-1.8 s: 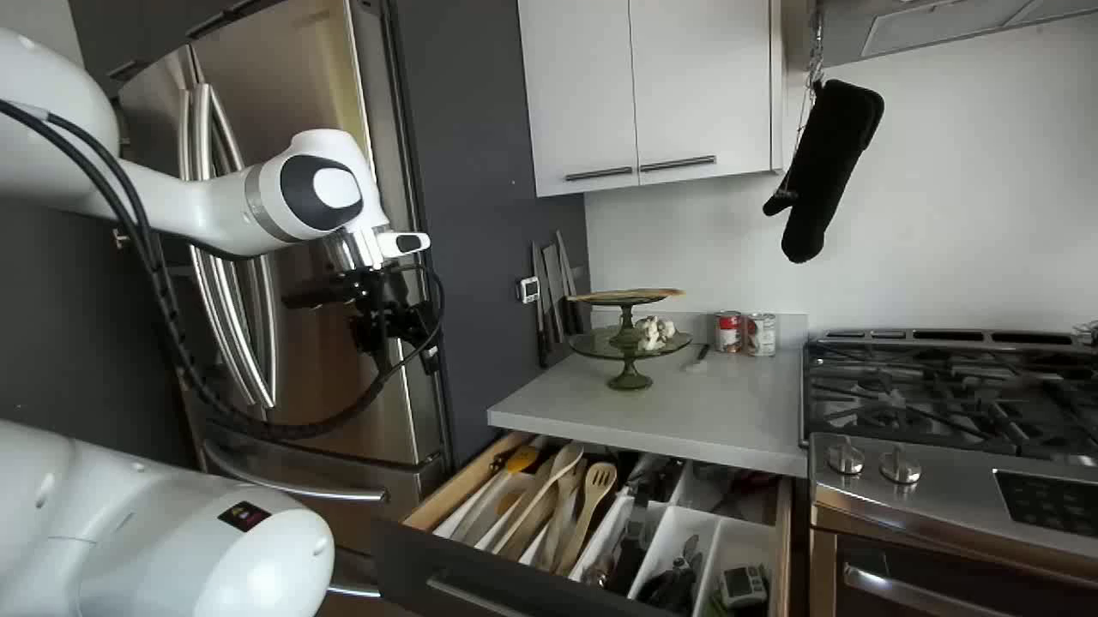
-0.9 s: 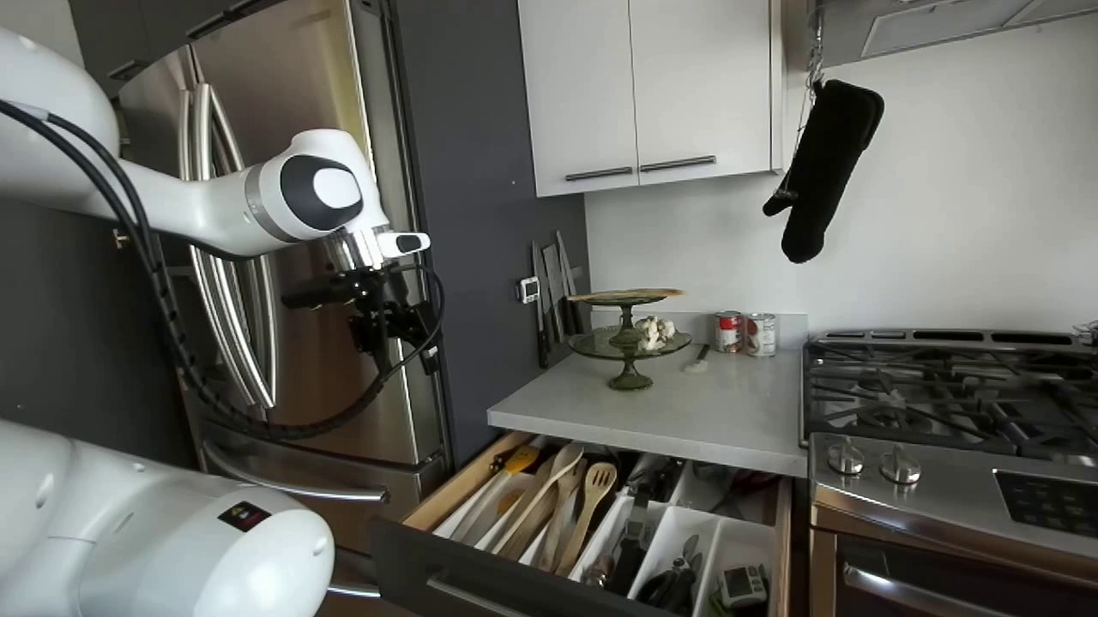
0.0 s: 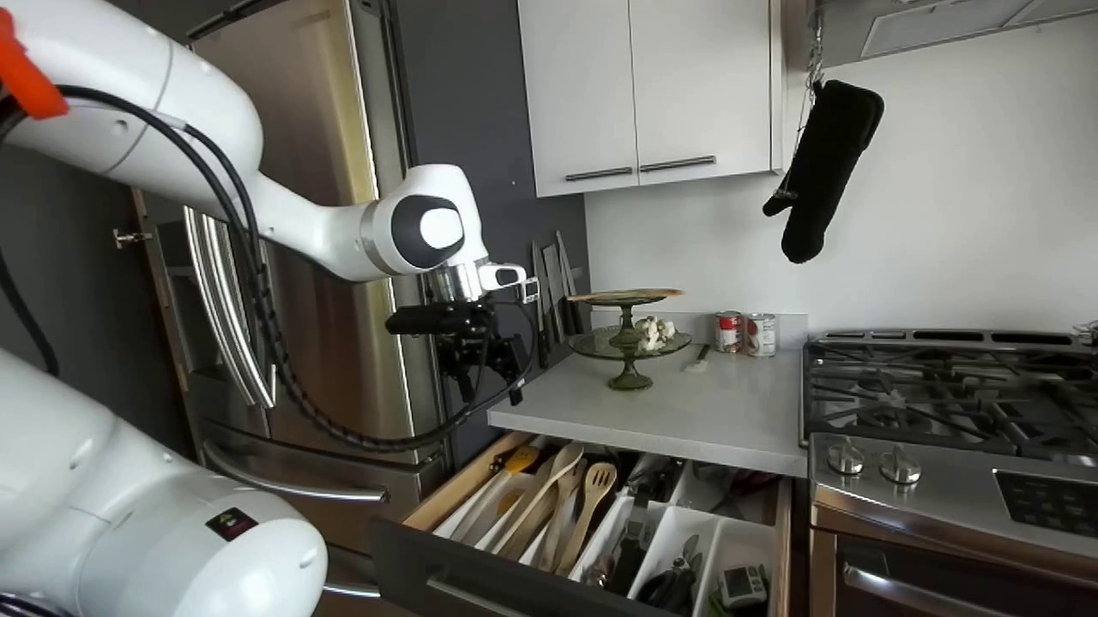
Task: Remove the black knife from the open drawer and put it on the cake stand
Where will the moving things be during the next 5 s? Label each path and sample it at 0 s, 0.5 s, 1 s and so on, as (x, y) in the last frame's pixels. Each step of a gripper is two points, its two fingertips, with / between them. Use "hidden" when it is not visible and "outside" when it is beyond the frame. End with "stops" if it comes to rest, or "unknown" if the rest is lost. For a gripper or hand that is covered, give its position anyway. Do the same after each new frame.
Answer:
gripper: (516, 403)/(472, 401) (575, 448)/(527, 446) (603, 498)/(551, 494) (616, 511)/(564, 507) (619, 526)/(567, 521) (641, 545)/(588, 540) (636, 552)/(592, 546) (638, 553)/(605, 548) (641, 555)/(607, 550) (640, 562)/(609, 558) (636, 562)/(619, 560)

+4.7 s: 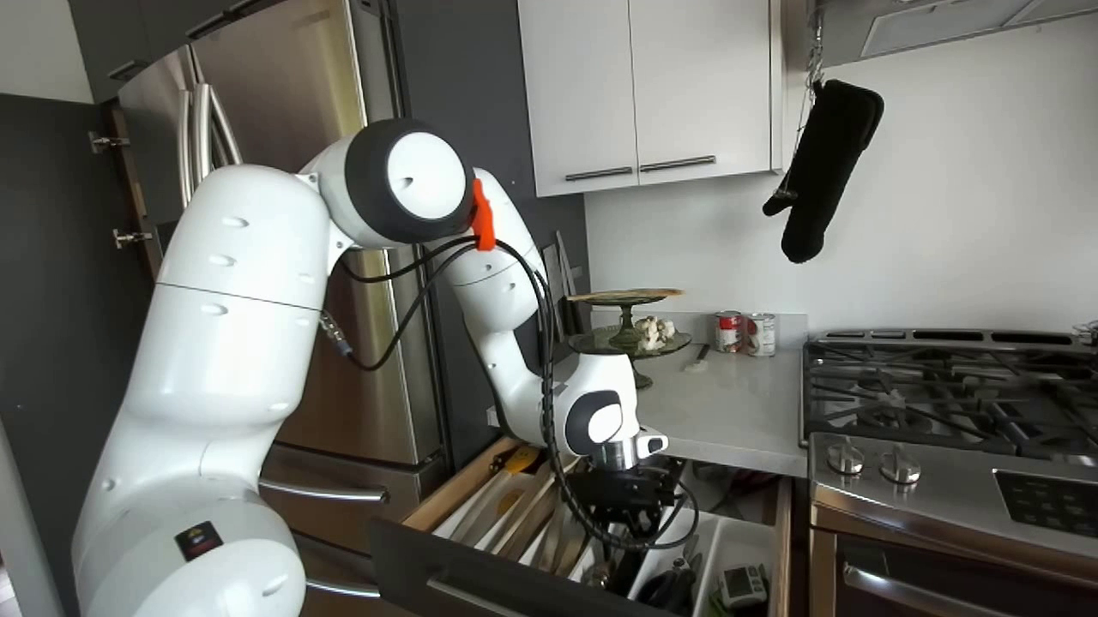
black knife: (631, 545) (630, 544) (629, 543) (628, 540) (621, 509) (602, 464) (582, 419) (584, 402) (594, 349) (594, 332) (596, 331)
gripper: (640, 562)/(610, 559) (635, 562)/(619, 560) (636, 560)/(620, 558) (638, 536)/(622, 535) (632, 514)/(614, 515) (606, 467)/(589, 469) (590, 414)/(574, 418) (595, 404)/(579, 409) (604, 348)/(591, 355) (606, 333)/(596, 341) (606, 329)/(598, 338)

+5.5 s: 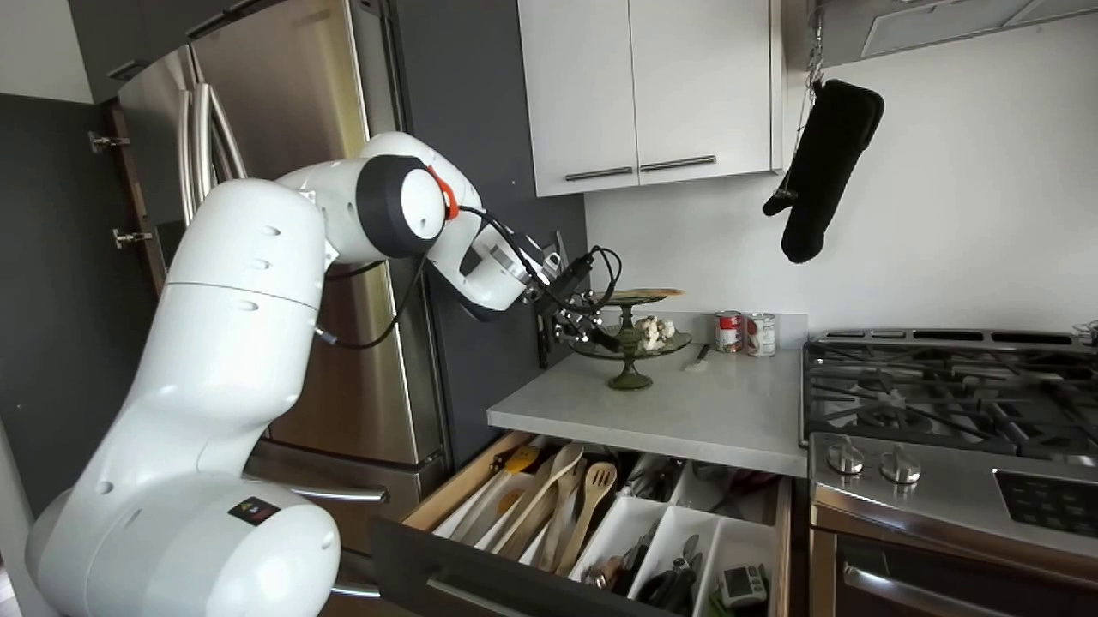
gripper: (606, 332)/(599, 342) (610, 331)/(604, 341) (607, 335)/(601, 344) (606, 337)/(600, 347) (606, 337)/(600, 347) (607, 331)/(599, 347) (605, 327)/(594, 345) (598, 333)/(590, 342) (572, 342)/(570, 343) (575, 323)/(545, 327) (616, 314)/(563, 315)

